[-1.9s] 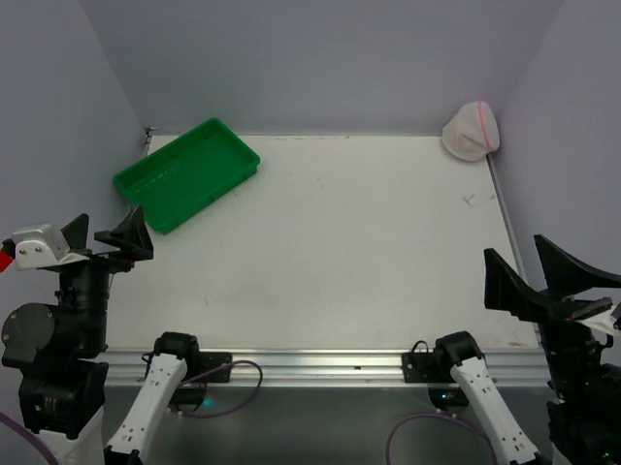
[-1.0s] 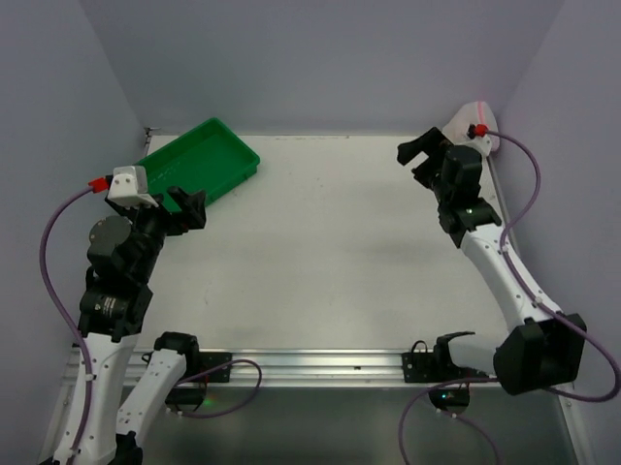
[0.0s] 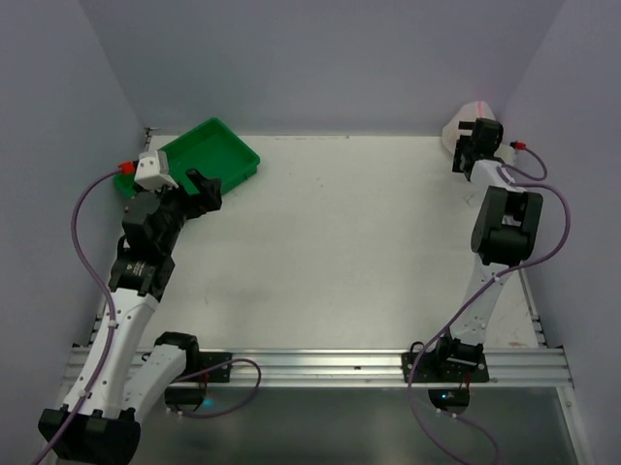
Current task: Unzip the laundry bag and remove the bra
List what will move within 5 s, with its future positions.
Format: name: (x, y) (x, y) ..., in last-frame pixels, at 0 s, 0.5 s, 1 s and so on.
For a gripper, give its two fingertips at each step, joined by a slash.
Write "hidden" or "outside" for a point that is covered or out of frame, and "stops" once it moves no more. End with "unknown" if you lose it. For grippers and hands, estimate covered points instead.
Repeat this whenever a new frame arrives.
white mesh laundry bag with pink zipper: (471, 131) (471, 131) (471, 131) (471, 131) (470, 132) (426, 146) (340, 200) (294, 258) stops
robot's left gripper: (184, 185)/(218, 179) (189, 183)/(222, 177) (190, 183)/(223, 177) (194, 187)/(226, 180) (198, 189)/(229, 182) (197, 198)/(229, 193) (207, 219)/(236, 215) (226, 252)/(251, 245) (243, 239)/(265, 230) (249, 252)/(267, 240) (277, 295)/(286, 290)
robot's right gripper: (460, 127)/(456, 156) (424, 114)/(428, 142) (441, 112)/(442, 140) (464, 121)/(461, 149) (464, 136)/(464, 136) (430, 148)/(430, 148) (343, 196)/(343, 196) (312, 260)/(320, 263) (325, 253)/(344, 255) (308, 217)/(328, 216) (297, 238)/(315, 233)

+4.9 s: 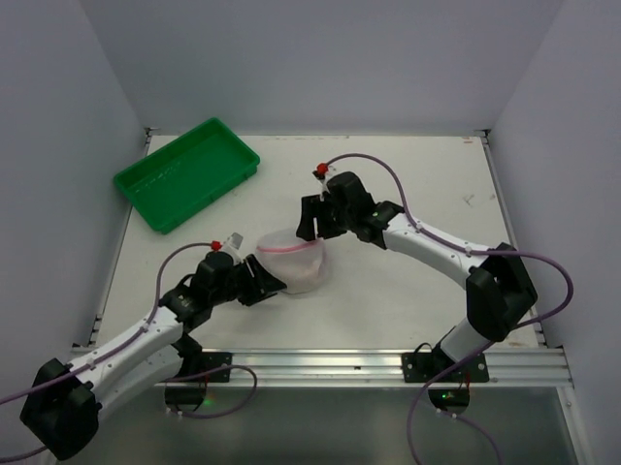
white mesh laundry bag with pink zipper: (293, 261) (306, 255) (337, 271) (341, 273) (336, 272) (319, 263) (312, 255) (312, 253) (314, 252) (314, 246) (314, 243)
robot's left gripper: (276, 290)/(285, 285) (282, 281)/(289, 276) (260, 252)/(275, 244) (280, 265)/(297, 259) (290, 281)/(308, 275) (283, 269)/(304, 262) (271, 284)/(294, 269) (290, 282)/(308, 265) (289, 278)/(301, 262) (292, 266)/(292, 266) (292, 248)/(292, 248)
robot's right gripper: (298, 234)/(316, 230) (300, 278)/(315, 271) (275, 274)/(290, 268) (303, 225)/(322, 219) (342, 256)/(355, 255) (323, 252)/(323, 252) (319, 239)/(319, 239) (325, 240)/(325, 240) (326, 241)/(326, 241) (327, 239)/(328, 240) (338, 227)/(359, 233)

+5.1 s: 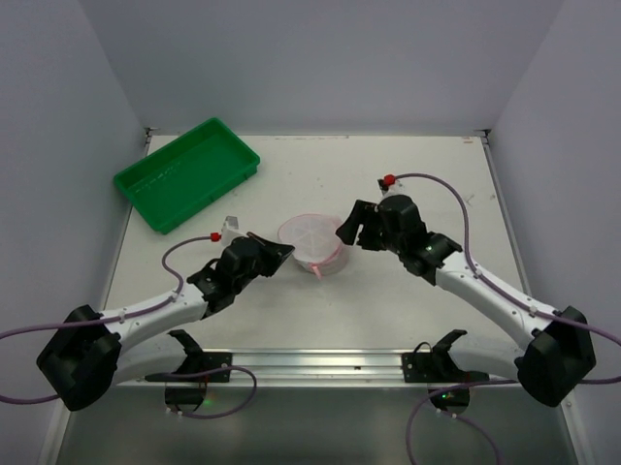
robot's left gripper: (291, 247)/(291, 247) (290, 242)/(290, 242) (290, 242)/(290, 242) (291, 243)/(291, 243) (292, 243)/(292, 243) (292, 242)/(292, 242) (290, 239)/(290, 239) (280, 225)/(281, 225) (260, 240)/(280, 226) (293, 243)/(293, 243) (288, 229)/(289, 229)
robot's right gripper: (337, 232)/(357, 234) (313, 260)/(325, 258) (302, 271)/(314, 269) (301, 269)/(312, 267) (301, 266)/(309, 265) (305, 262)/(306, 262) (323, 254)/(323, 254) (318, 264)/(318, 264) (292, 257)/(292, 257) (299, 261)/(299, 261) (327, 258)/(327, 258)

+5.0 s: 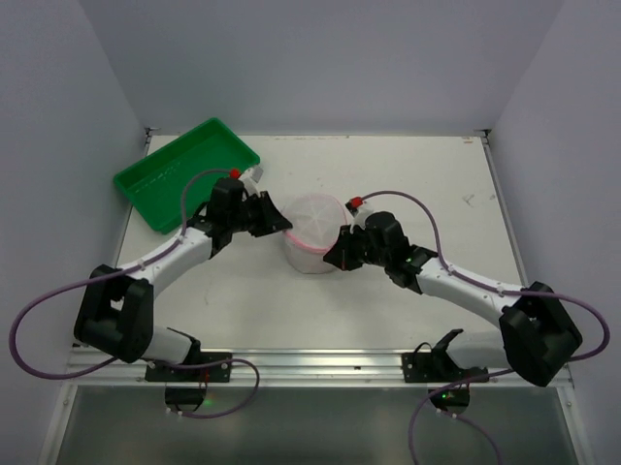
white mesh laundry bag with pink zipper: (315, 233) (314, 242) (312, 244) (308, 233) (299, 232) (300, 239) (298, 240) (295, 239) (293, 238) (292, 241) (290, 243)
robot's left gripper: (287, 226)/(290, 225) (262, 230)/(283, 219) (289, 236)/(289, 236) (289, 212)/(289, 212) (257, 213)/(285, 207) (282, 233)/(282, 233) (282, 241)/(282, 241) (260, 267)/(281, 255) (254, 252)/(273, 242) (255, 268)/(270, 260) (255, 268)/(268, 261)
robot's right gripper: (324, 258)/(324, 258) (280, 248)/(280, 248) (293, 258)/(293, 258) (332, 255)/(332, 255) (276, 249)/(276, 249) (277, 251)/(277, 251) (325, 256)/(326, 256) (321, 246)/(339, 241) (313, 222)/(339, 209) (288, 237)/(310, 213) (276, 251)/(293, 222)

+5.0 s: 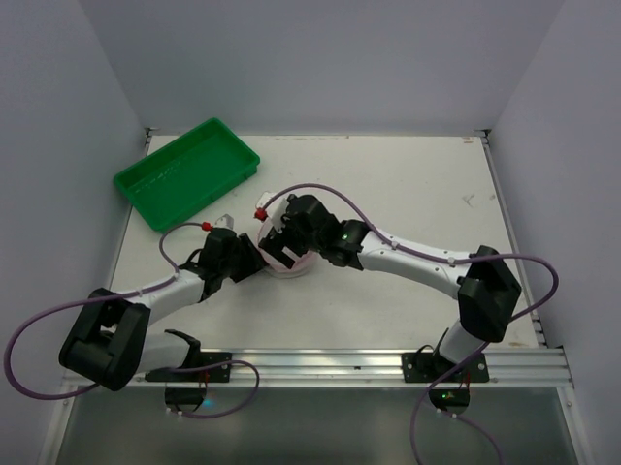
white mesh laundry bag with pink zipper: (290, 243) (291, 243) (291, 244) (291, 244) (290, 244) (290, 244) (290, 241) (293, 246) (308, 245) (313, 244) (314, 244)
robot's left gripper: (255, 268)/(268, 261) (255, 268)/(267, 262) (255, 268)/(266, 262) (255, 268)/(266, 263) (255, 269)/(264, 264) (255, 269)/(264, 264) (255, 268)/(263, 264) (256, 267)/(263, 263) (245, 272)/(265, 260) (232, 221)/(261, 211) (240, 226)/(267, 219)
robot's right gripper: (276, 251)/(293, 222) (271, 265)/(283, 232) (274, 269)/(285, 236) (274, 271)/(285, 238) (272, 265)/(285, 233) (270, 274)/(282, 241) (272, 257)/(286, 227) (302, 218)/(333, 199) (350, 245)/(384, 246) (331, 232)/(358, 236) (316, 237)/(339, 240)

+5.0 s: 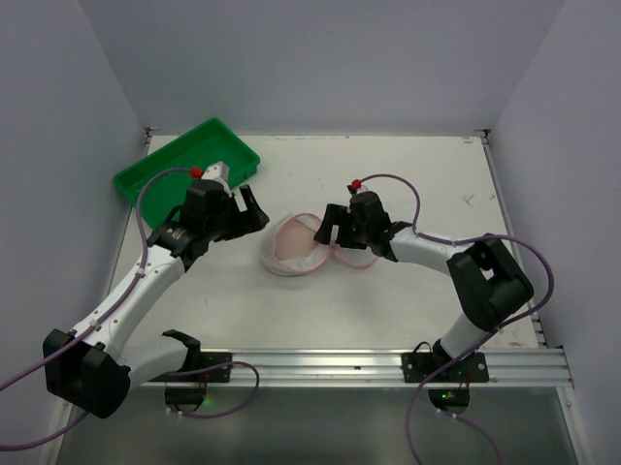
white mesh laundry bag with pink zipper: (314, 244) (316, 245) (319, 242) (319, 245) (322, 249) (324, 256) (327, 254) (322, 257) (323, 258) stops
pale pink bra: (297, 242) (300, 242) (303, 244) (304, 246) (305, 248) (311, 231) (255, 131) (210, 138) (204, 159) (201, 168) (201, 169)
robot's left gripper: (239, 226)/(267, 218) (268, 219)/(292, 217) (295, 235)/(319, 235) (299, 242)/(326, 241) (311, 245)/(311, 245) (304, 212)/(304, 212) (233, 99)/(233, 99) (182, 109)/(182, 109) (189, 145)/(191, 144) (193, 154)/(219, 141) (303, 210)/(325, 210)
robot's right gripper: (316, 237)/(340, 240) (327, 234)/(327, 234) (330, 226)/(331, 226) (327, 231)/(328, 231) (324, 238)/(325, 238) (334, 242)/(334, 242) stops

